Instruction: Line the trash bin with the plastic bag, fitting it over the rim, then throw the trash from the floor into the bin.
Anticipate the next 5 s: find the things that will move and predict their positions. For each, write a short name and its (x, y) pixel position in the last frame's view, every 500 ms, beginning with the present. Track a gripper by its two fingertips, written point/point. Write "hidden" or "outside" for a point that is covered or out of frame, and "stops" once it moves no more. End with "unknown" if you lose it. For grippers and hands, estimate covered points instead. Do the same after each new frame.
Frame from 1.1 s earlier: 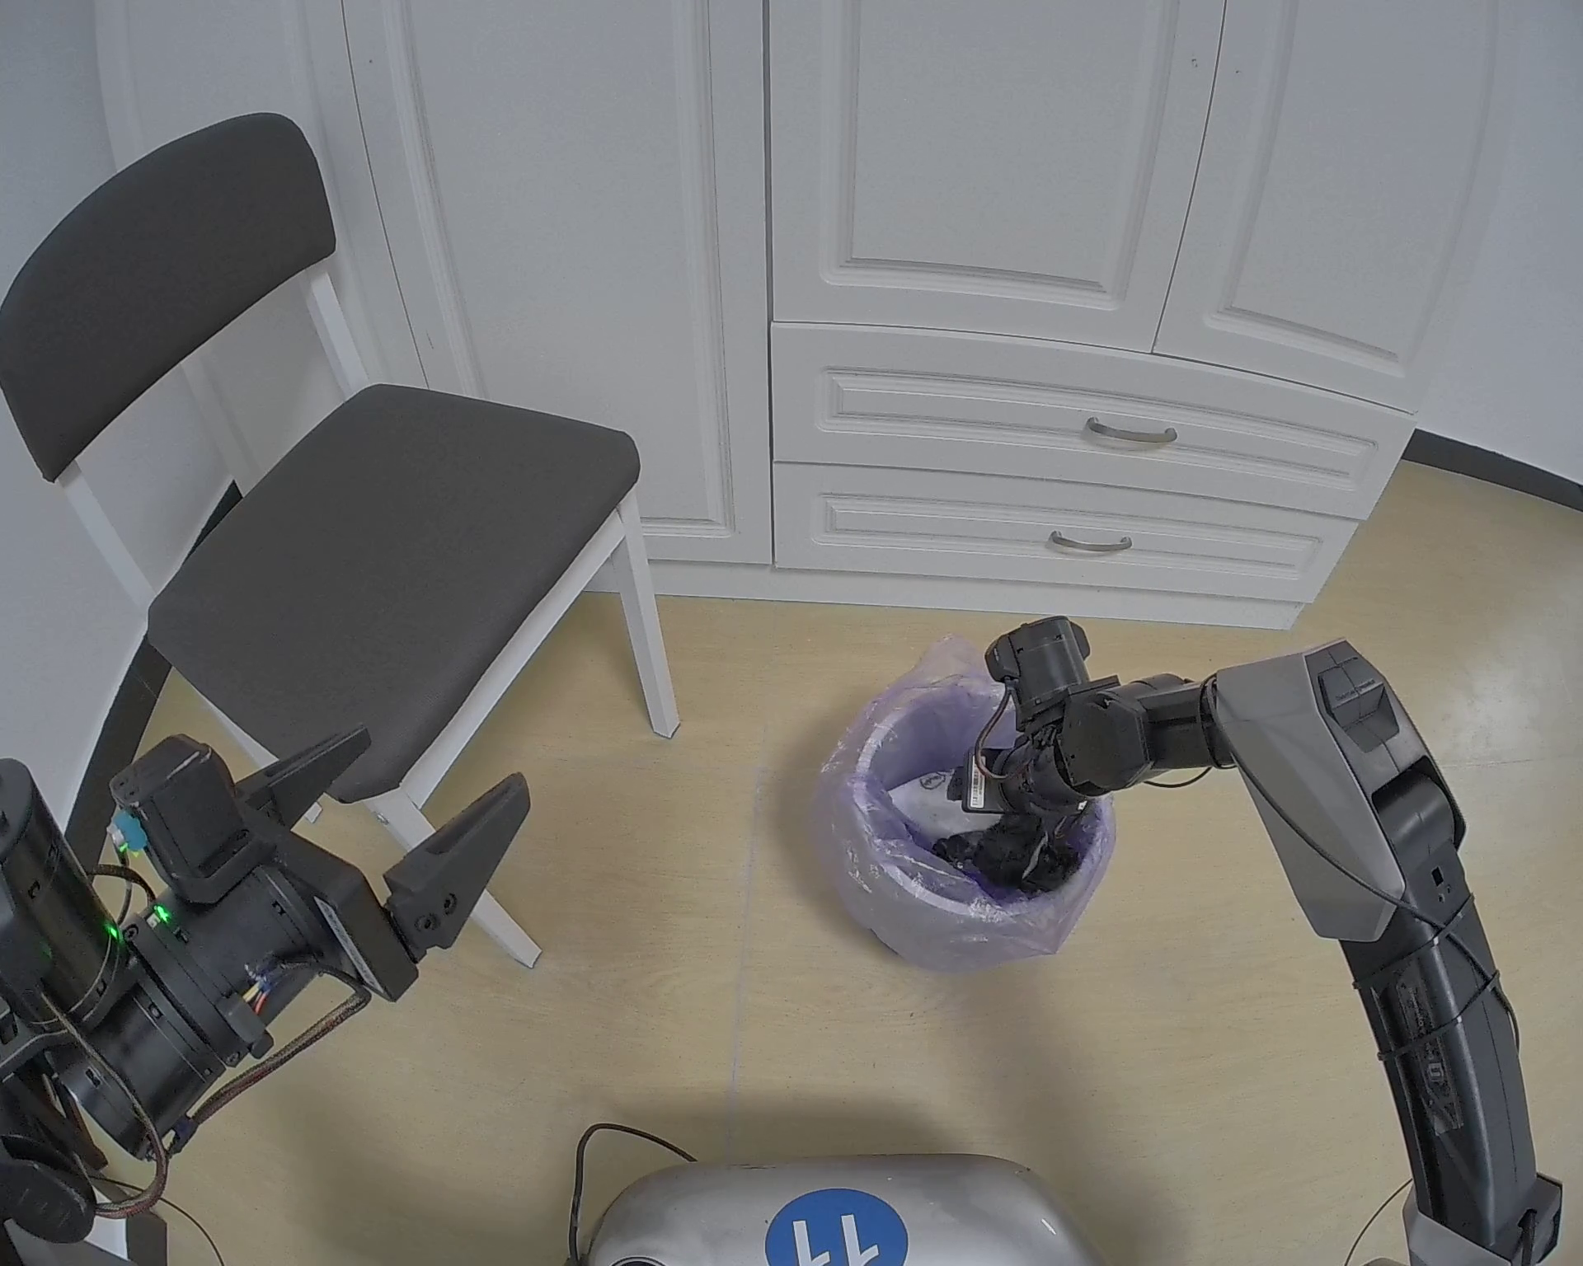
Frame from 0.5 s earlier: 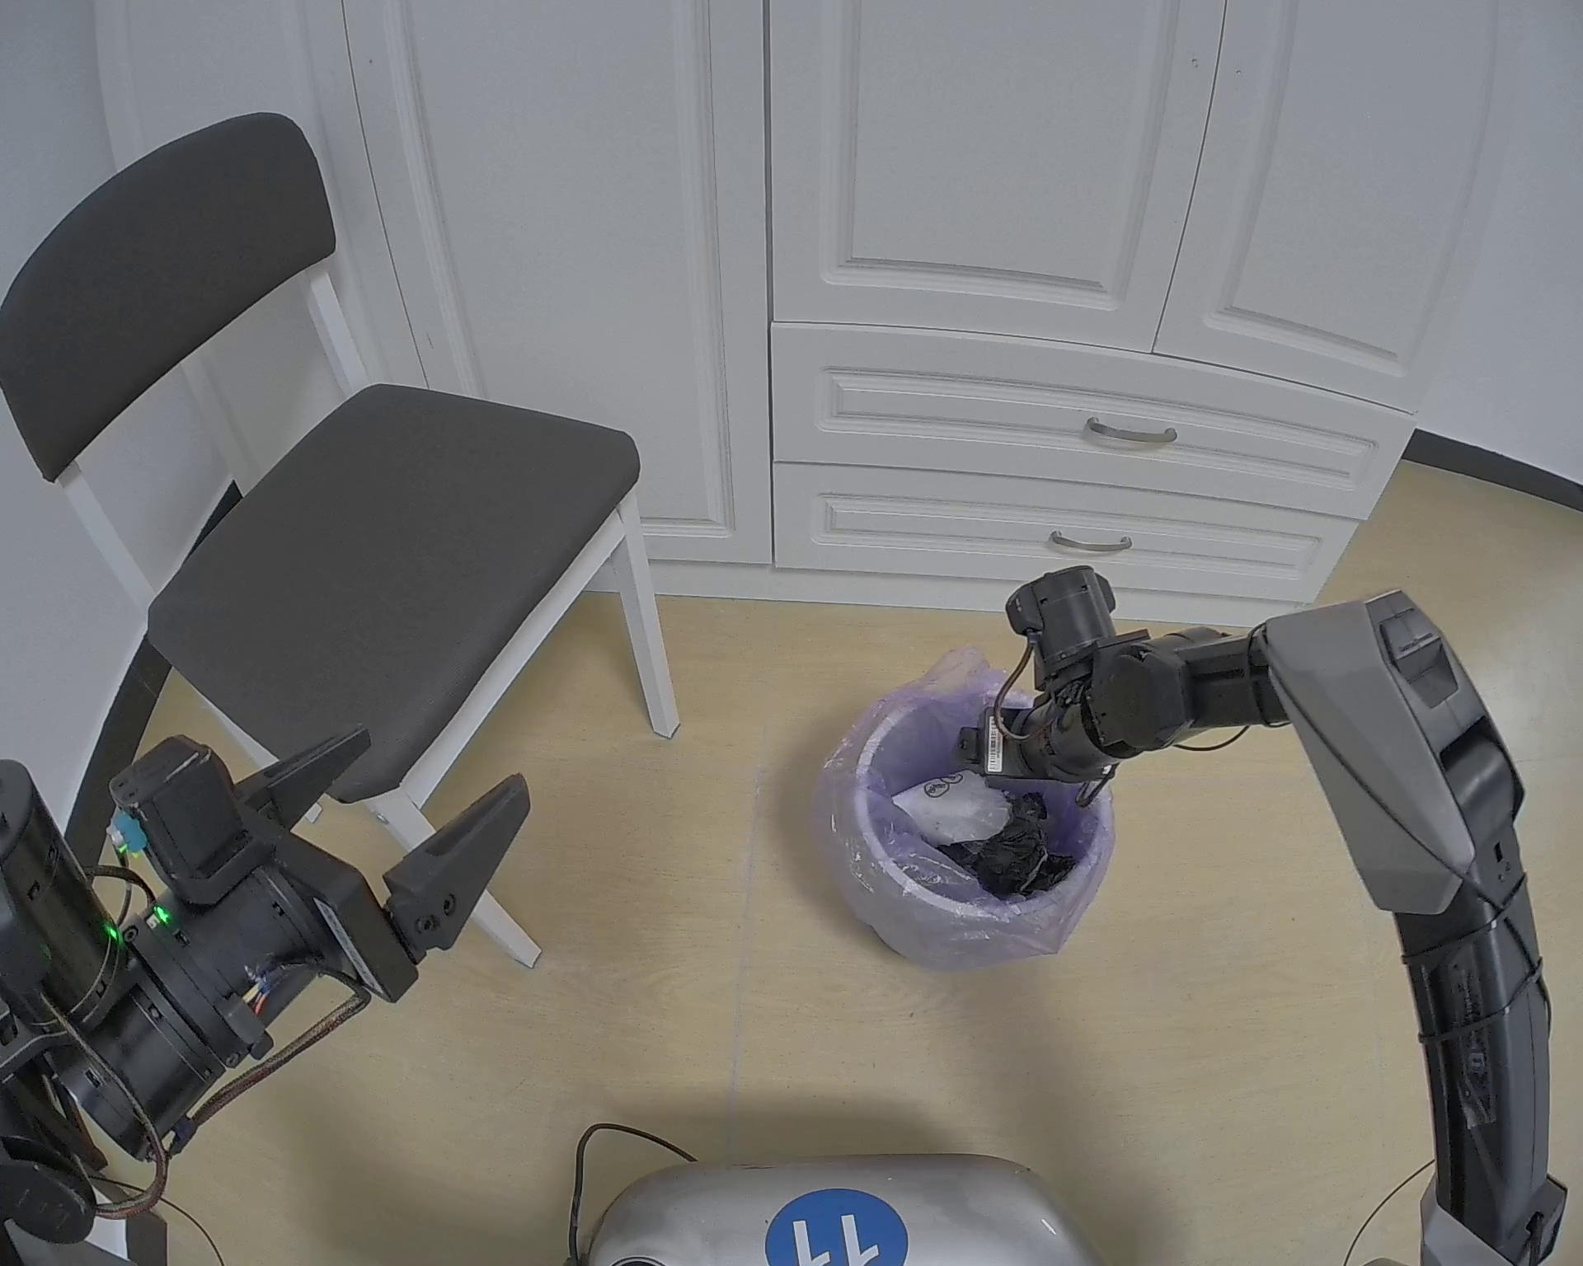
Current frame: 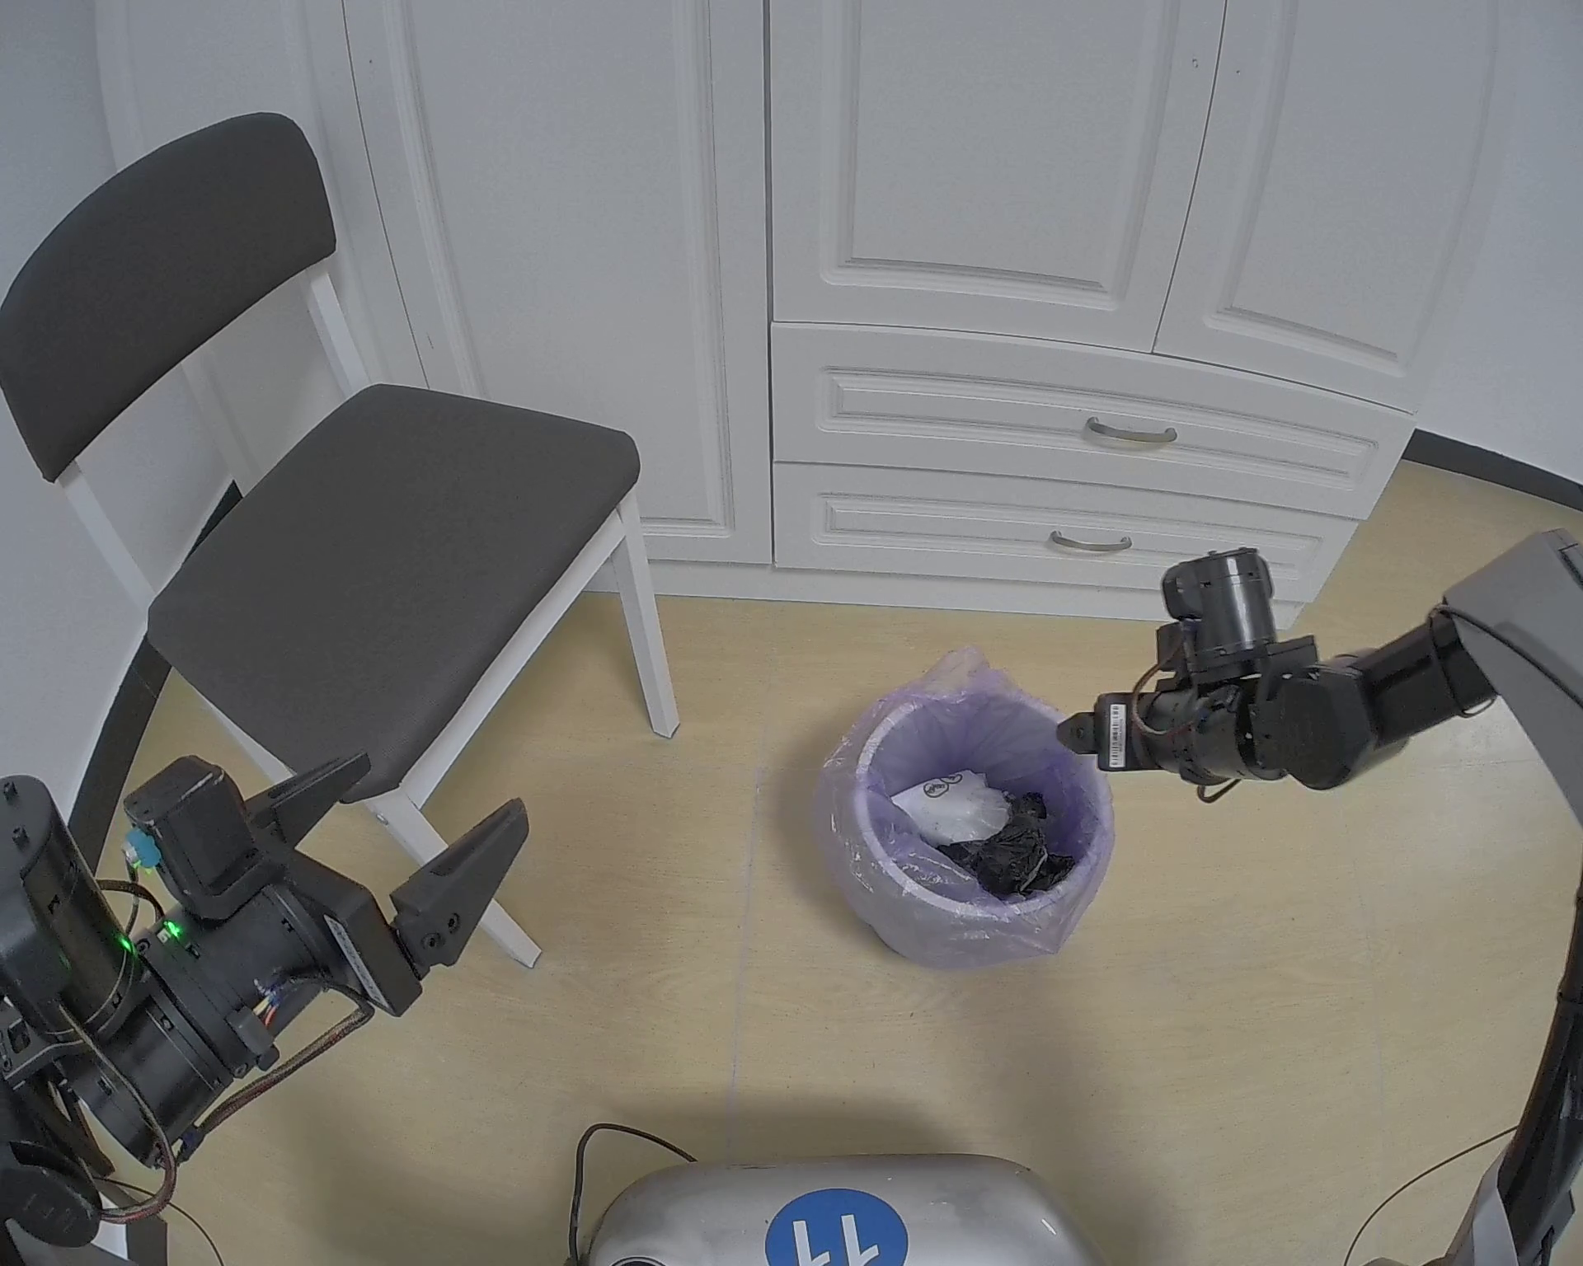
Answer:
robot's left gripper: (363, 759)/(513, 808) (240, 684)/(387, 711) (80, 581)/(208, 571) outside/(34, 611) outside outside outside outside (13, 1038)/(112, 1064) (22, 1044)/(120, 1070) (73, 1063)/(190, 1125)
robot's right gripper: (1070, 733)/(1176, 729) (1295, 670)/(1392, 664) (1509, 610)/outside outside outside outside outside outside outside outside outside

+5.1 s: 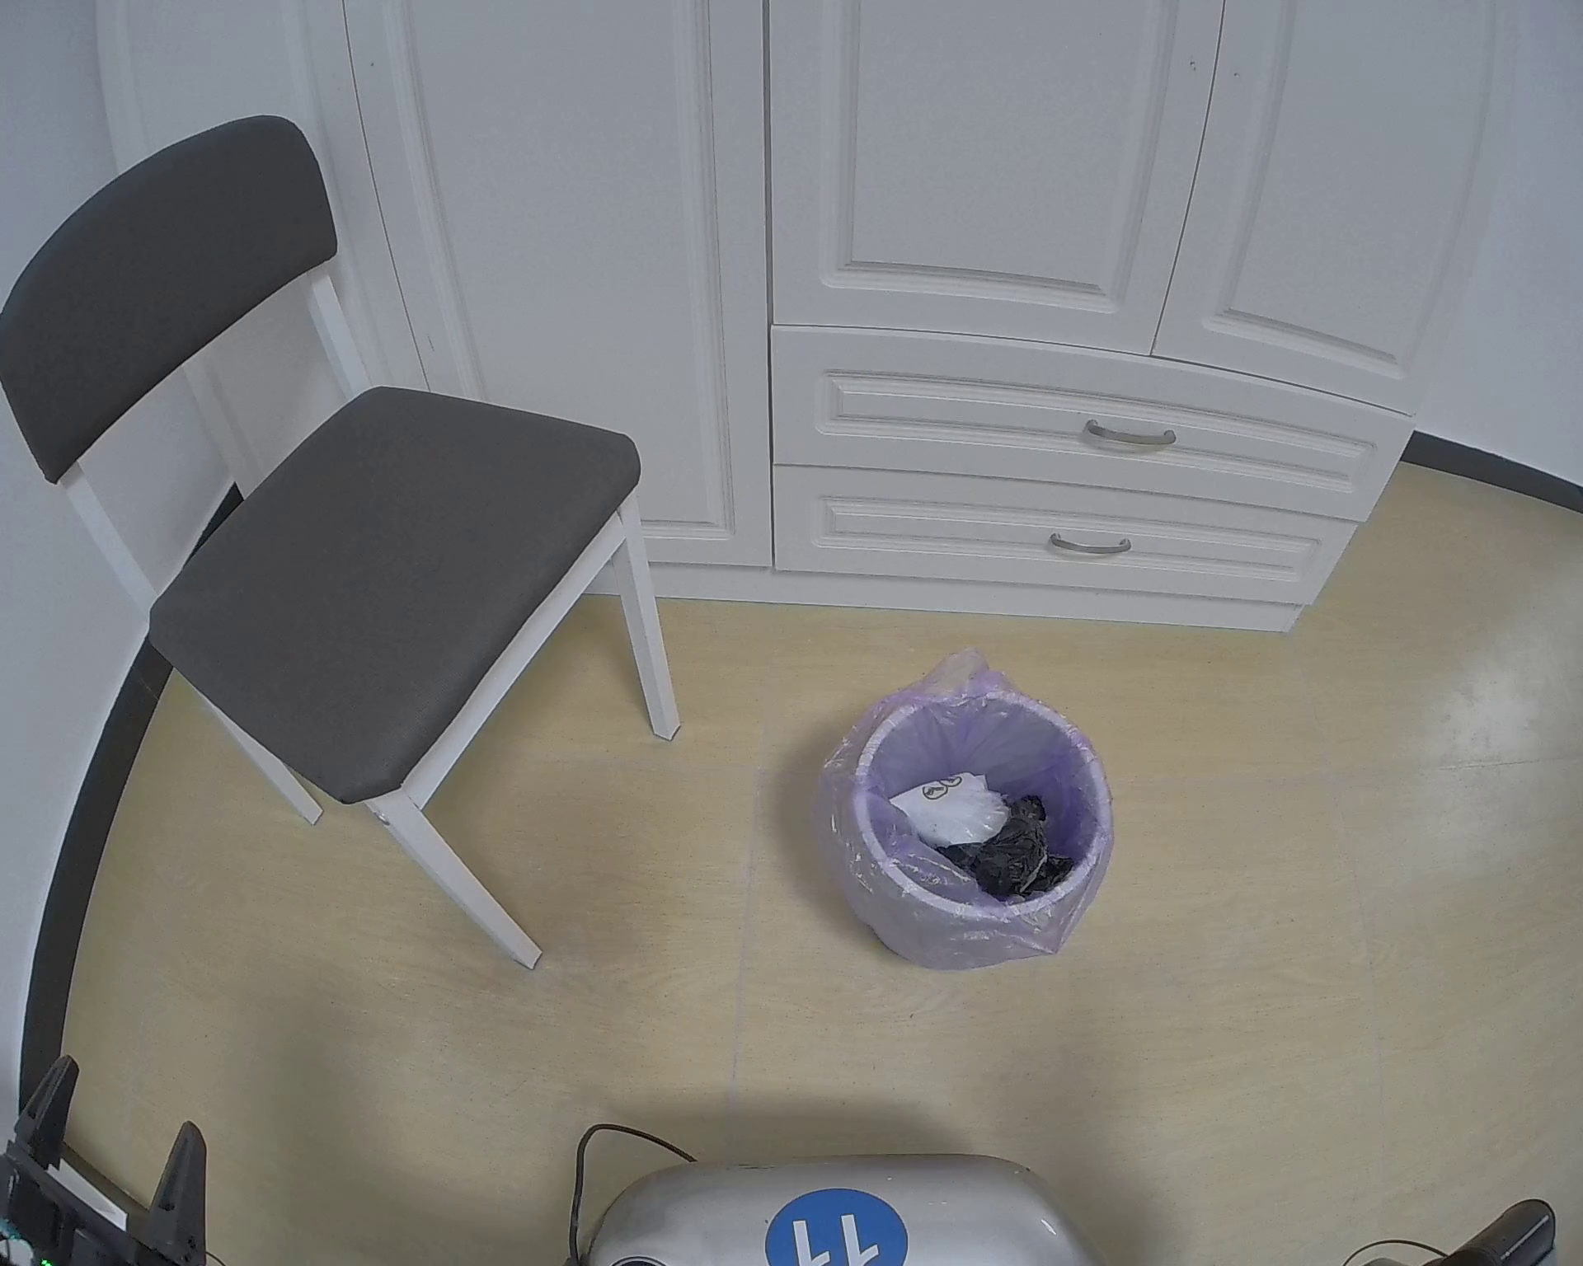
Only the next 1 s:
robot's right gripper: outside (1499, 1052)/outside (1459, 1094)/(1547, 1030)

